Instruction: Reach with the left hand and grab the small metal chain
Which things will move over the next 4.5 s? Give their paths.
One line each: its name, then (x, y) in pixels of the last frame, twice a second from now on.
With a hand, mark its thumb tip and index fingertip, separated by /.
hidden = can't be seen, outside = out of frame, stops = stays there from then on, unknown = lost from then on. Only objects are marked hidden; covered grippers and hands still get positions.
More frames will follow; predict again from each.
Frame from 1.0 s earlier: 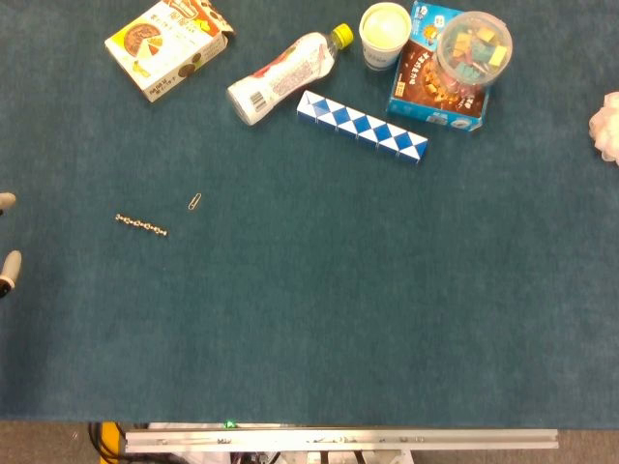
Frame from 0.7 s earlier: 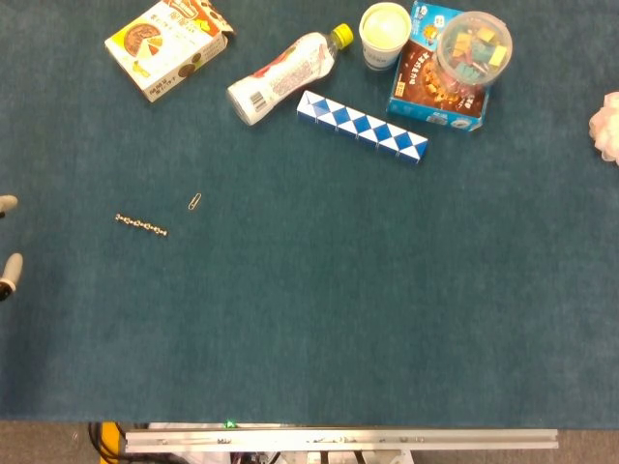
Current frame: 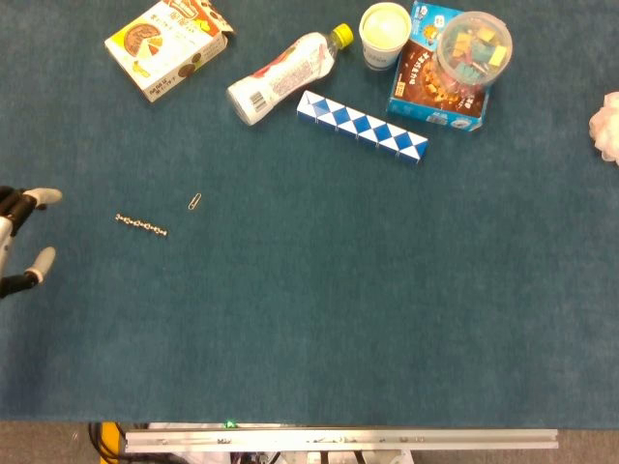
robot hand: (51, 249)/(60, 195) (82, 243)/(98, 198) (107, 241)/(120, 213) (133, 240)/(144, 213) (148, 242)/(159, 218) (159, 241)/(165, 221) (155, 239)/(159, 223) (158, 239)/(160, 226) stops

